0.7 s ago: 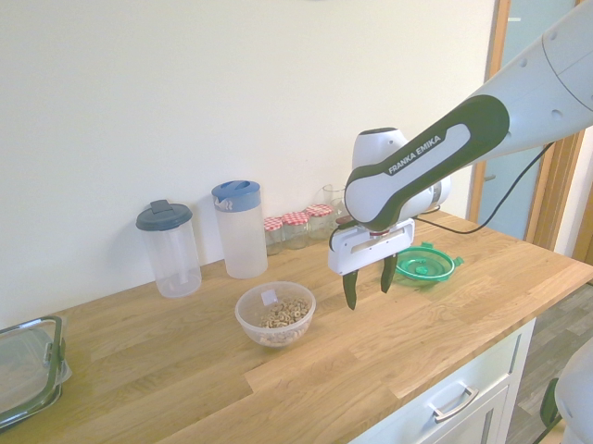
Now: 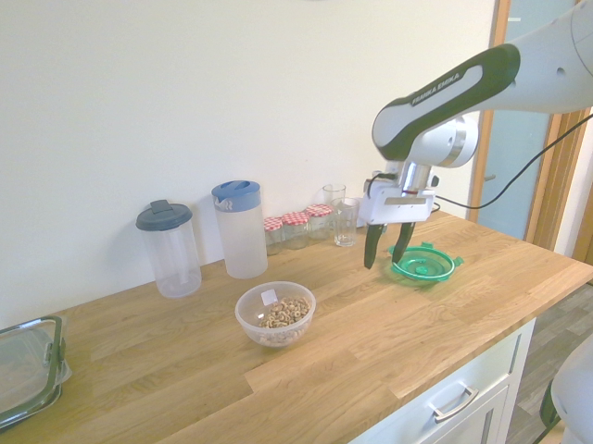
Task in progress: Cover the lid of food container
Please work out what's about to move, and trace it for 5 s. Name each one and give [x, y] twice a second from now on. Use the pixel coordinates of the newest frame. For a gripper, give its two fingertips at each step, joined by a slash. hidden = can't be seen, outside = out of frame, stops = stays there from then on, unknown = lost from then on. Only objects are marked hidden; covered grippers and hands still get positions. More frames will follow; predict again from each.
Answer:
green lid with white handle: [423, 265] [423, 265] [423, 265] [423, 265] [423, 265] [422, 265] [420, 267] [424, 264] [431, 231] [428, 188] [421, 196]
robot gripper: [368, 268]/[395, 263] [407, 245]/[428, 247] [430, 235]/[447, 242] [430, 245]/[445, 253] [424, 251]/[438, 259] [427, 258]/[438, 263] [431, 265]/[439, 266] [437, 266]/[443, 265] [444, 230]/[450, 228] [440, 180]/[447, 176] [430, 181]/[434, 174]

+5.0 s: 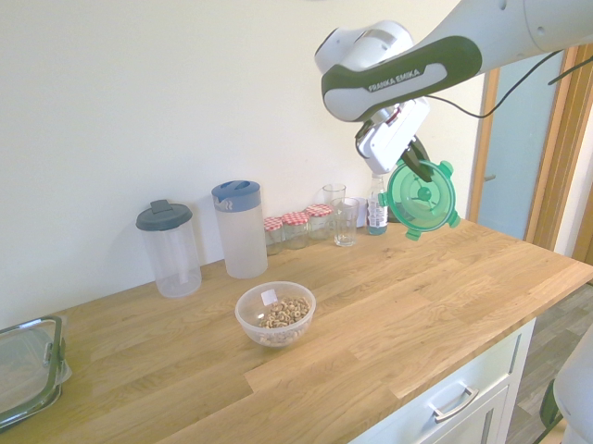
green lid with white handle: [421, 196] [374, 207] [329, 221] [301, 239] [294, 253] [290, 261] [286, 269] [282, 275] [278, 284] [274, 293] [271, 301]
robot gripper: [430, 181]/[434, 174] [379, 193]/[384, 186] [329, 208]/[335, 200] [295, 230]/[303, 219] [281, 247]/[294, 234] [275, 256]/[288, 243] [268, 265]/[283, 251] [264, 272]/[278, 257] [259, 287]/[275, 262] [253, 306]/[268, 267] [247, 321]/[259, 271]

